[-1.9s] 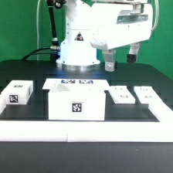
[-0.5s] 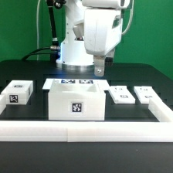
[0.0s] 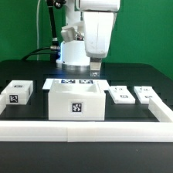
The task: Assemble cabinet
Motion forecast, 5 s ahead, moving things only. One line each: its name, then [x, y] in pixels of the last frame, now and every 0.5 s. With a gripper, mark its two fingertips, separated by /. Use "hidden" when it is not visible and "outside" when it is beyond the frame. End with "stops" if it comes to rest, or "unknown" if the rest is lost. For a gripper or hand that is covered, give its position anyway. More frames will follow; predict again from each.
white cabinet body: [77, 100] [77, 100] [77, 100] [77, 100] [77, 100] [77, 100] [80, 101] [87, 102] [95, 103] [103, 105] [114, 106]
gripper: [95, 77]/[94, 69] [94, 78]/[92, 70] [90, 77]/[89, 70] [85, 81]/[85, 73] [86, 88]/[86, 79] [87, 93]/[87, 84] [87, 90]/[87, 87] [86, 89]/[86, 88] [88, 88]/[88, 88] [115, 95]/[115, 94] [115, 95]/[115, 94]

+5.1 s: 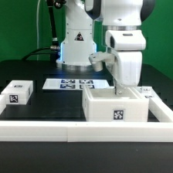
white cabinet body: [115, 106] [130, 108] [136, 110] stops
gripper: [118, 95]/[118, 94] [134, 97]/[133, 96] [138, 99]/[138, 99] [140, 102]/[135, 96] [142, 105]/[133, 94] [141, 89]/[133, 81] [140, 83]/[133, 76] [144, 82]/[141, 75] [151, 91]/[147, 84] [148, 93]/[146, 88] [147, 92]/[146, 90]

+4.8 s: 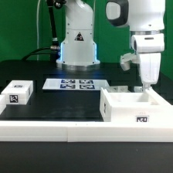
white cabinet door: [148, 95] [147, 91] [146, 87] [141, 85] [137, 83] [135, 82] [136, 84] [137, 85] [138, 86] [139, 89] [140, 91]
white cabinet door: [122, 94] [119, 94] [117, 94] stops
gripper: [147, 93]/[146, 90] [147, 91]/[146, 91] [145, 81]/[144, 81] [135, 76]/[135, 75] [135, 77]/[135, 76] [134, 78]/[133, 77] [135, 78]/[135, 78] [136, 80]/[135, 80] [136, 82]/[136, 81] [136, 83]/[136, 82] [137, 84]/[137, 84]

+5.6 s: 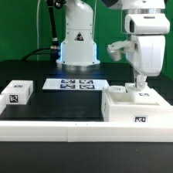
white cabinet door: [142, 93] [145, 97] [147, 99] stops
gripper: [140, 88]/[139, 87] [143, 91]/[142, 91] [145, 95]/[144, 94] [147, 97]/[142, 92] [149, 99]/[140, 89] [140, 72]/[137, 67] [135, 72]/[133, 67] [132, 74]/[130, 69] [123, 80]/[123, 74] [122, 84]/[122, 77] [120, 90]/[120, 82]

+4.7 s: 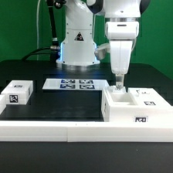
white cabinet door: [117, 94] [117, 94] [117, 94] [117, 94] [117, 95] [116, 87] [115, 81] [114, 81] [115, 81] [116, 81] [116, 83]
gripper: [120, 87]/[120, 79] [119, 92]/[120, 83] [119, 94]/[119, 85] [118, 92]/[119, 90] [118, 91]/[119, 91] [118, 83]/[118, 83] [117, 77]/[117, 76] [118, 74]/[118, 74] [118, 75]/[118, 74] [118, 76]/[118, 75] [118, 78]/[118, 78]

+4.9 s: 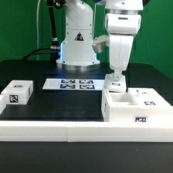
white cabinet door: [115, 83] [117, 82] [116, 84] [116, 84] [115, 85] [116, 89] [118, 91] [121, 94] [124, 99] stops
gripper: [118, 78]/[118, 78] [119, 78]/[119, 77] [118, 79]/[118, 78] [117, 80]/[116, 79] [116, 80]/[116, 79] [117, 84]/[117, 83] [119, 86]/[119, 85] [121, 88]/[121, 87] [125, 95]/[124, 94] [125, 95]/[124, 94] [128, 99]/[122, 90]

